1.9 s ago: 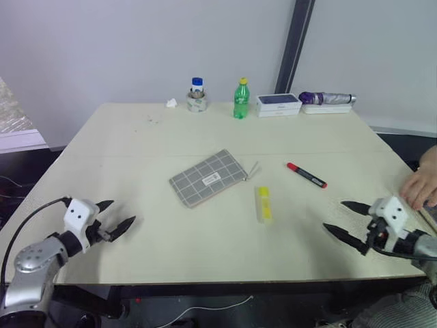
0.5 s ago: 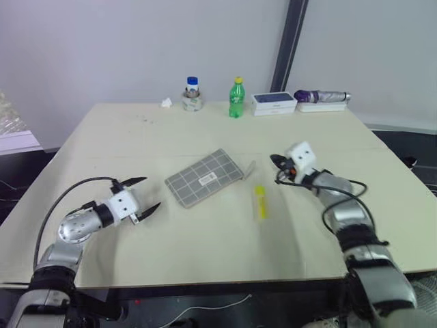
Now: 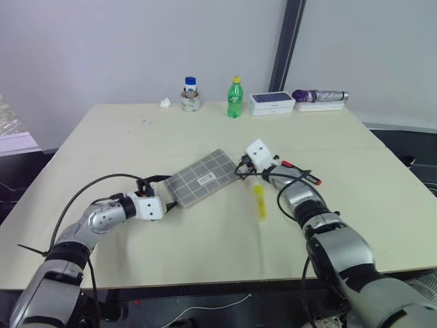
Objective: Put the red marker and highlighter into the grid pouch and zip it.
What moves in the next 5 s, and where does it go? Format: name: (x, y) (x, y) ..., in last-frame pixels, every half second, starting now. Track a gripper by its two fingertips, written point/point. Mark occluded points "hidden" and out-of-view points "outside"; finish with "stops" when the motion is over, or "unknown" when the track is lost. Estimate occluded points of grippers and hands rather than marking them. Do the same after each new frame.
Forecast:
grey grid zipper pouch: (203, 178) (203, 178) (199, 177) (196, 176) (194, 178) (192, 180) (192, 179) (198, 177) stops
left gripper: (172, 176)/(180, 200) (179, 174)/(186, 199) (190, 187)/(190, 195) (187, 187)/(187, 193) (185, 190)/(185, 195) (183, 193)/(183, 198) (183, 192)/(183, 197) (188, 185)/(188, 191) stops
right gripper: (240, 176)/(248, 163) (236, 185)/(234, 167) (233, 187)/(233, 169) (231, 175)/(238, 164) (225, 184)/(240, 168) (229, 180)/(238, 173) (229, 180)/(234, 178) (203, 192)/(206, 189) (188, 202)/(194, 190) (212, 211)/(224, 188) (240, 210)/(260, 199)

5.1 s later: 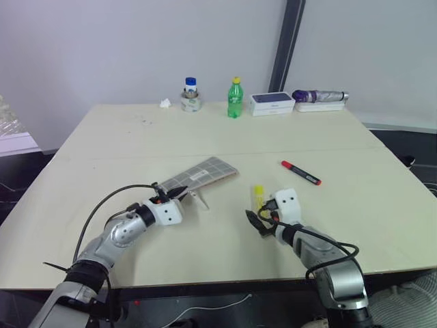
grey grid zipper pouch: (198, 177) (199, 178) (199, 178) (206, 181) (213, 188) (213, 192) (213, 193) (214, 194) (219, 193) stops
yellow highlighter: (260, 202) (255, 198) (244, 193) (235, 195) (224, 197) hidden hidden hidden hidden hidden hidden
red and black marker: (301, 173) (301, 173) (301, 173) (301, 173) (301, 173) (301, 173) (301, 173) (301, 173) (301, 173) (294, 172) (263, 201)
left gripper: (188, 186)/(188, 191) (189, 186)/(189, 191) (189, 186)/(190, 191) (197, 190)/(197, 195) (202, 198)/(201, 204) (199, 200)/(198, 205) (197, 200)/(196, 205) (198, 204)/(197, 209) (203, 203)/(201, 208) (203, 204)/(201, 209) (203, 200)/(202, 205)
right gripper: (245, 210)/(268, 201) (254, 205)/(262, 199) (246, 204)/(255, 197) (233, 201)/(243, 194) (220, 203)/(224, 195) (218, 211)/(221, 194) (231, 216)/(236, 187) (270, 191)/(289, 171) (294, 180)/(305, 172) (294, 180)/(299, 176) (274, 214)/(278, 208)

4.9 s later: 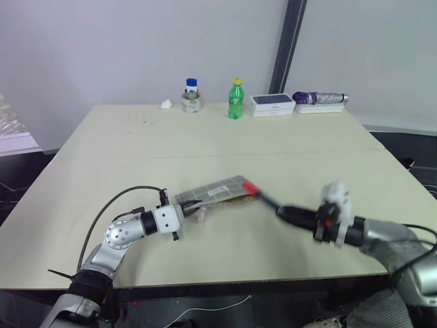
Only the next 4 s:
grey grid zipper pouch: (219, 192) (220, 190) (222, 193) (221, 196) (223, 196) (227, 194) (230, 191) (227, 191) (226, 194)
red and black marker: (264, 199) (260, 208) (242, 204) (226, 204) hidden hidden hidden hidden hidden
left gripper: (203, 200)/(201, 206) (204, 198)/(203, 204) (206, 202)/(205, 208) (208, 205)/(207, 211) (208, 206)/(206, 211) (213, 204)/(212, 210) (216, 198)/(215, 204) (214, 199)/(212, 205) (204, 201)/(205, 212)
right gripper: (276, 213)/(279, 207) (268, 218)/(272, 212) (248, 209)/(251, 204) (226, 209)/(228, 204) (236, 221)/(237, 197) (229, 238)/(240, 215) (208, 225)/(225, 209) (230, 211)/(236, 207) (266, 204)/(270, 200)

